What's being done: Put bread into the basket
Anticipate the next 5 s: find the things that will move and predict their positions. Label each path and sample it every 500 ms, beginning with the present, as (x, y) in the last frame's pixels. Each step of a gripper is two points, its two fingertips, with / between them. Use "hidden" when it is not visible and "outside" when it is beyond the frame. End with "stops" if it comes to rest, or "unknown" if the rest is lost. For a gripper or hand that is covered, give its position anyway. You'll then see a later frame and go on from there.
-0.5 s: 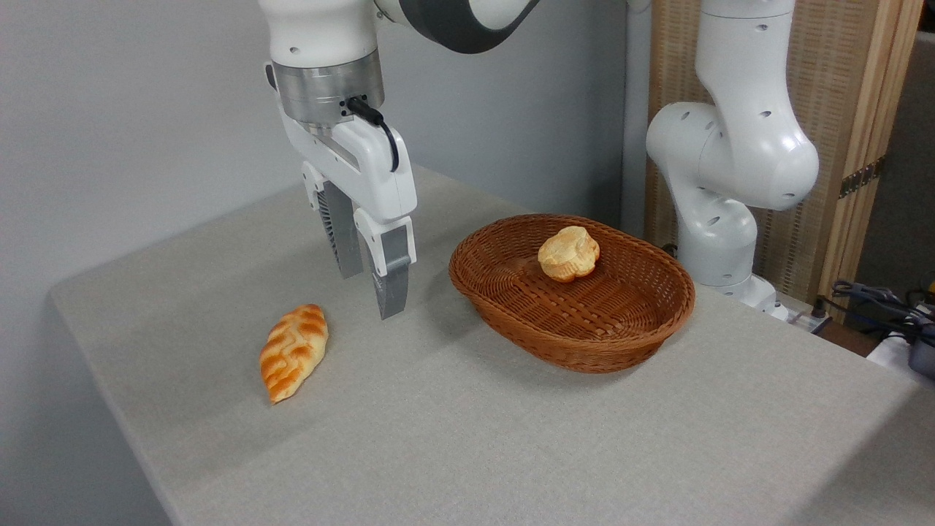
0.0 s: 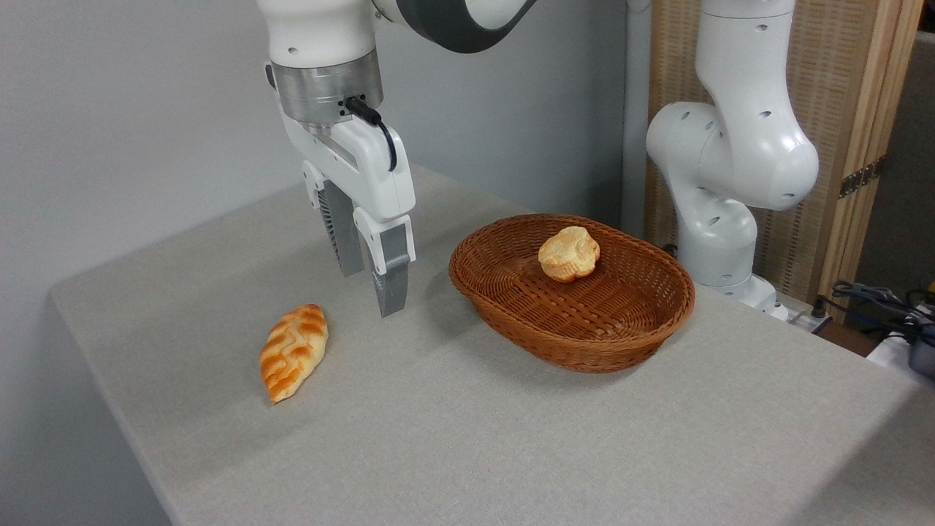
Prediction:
golden croissant bread: (294, 351) (294, 351) (294, 351) (294, 351) (294, 351) (294, 351) (308, 339) (345, 310) (381, 281) (481, 259) (524, 265)
robot gripper: (351, 273)/(392, 313) (338, 277)/(382, 312) (325, 281)/(372, 312) (311, 290)/(361, 316) (297, 306)/(347, 329) (282, 322)/(333, 342) (290, 320)/(337, 336) (333, 292)/(368, 304) (375, 263)/(399, 272) (483, 248)/(500, 258) (490, 247)/(512, 265)

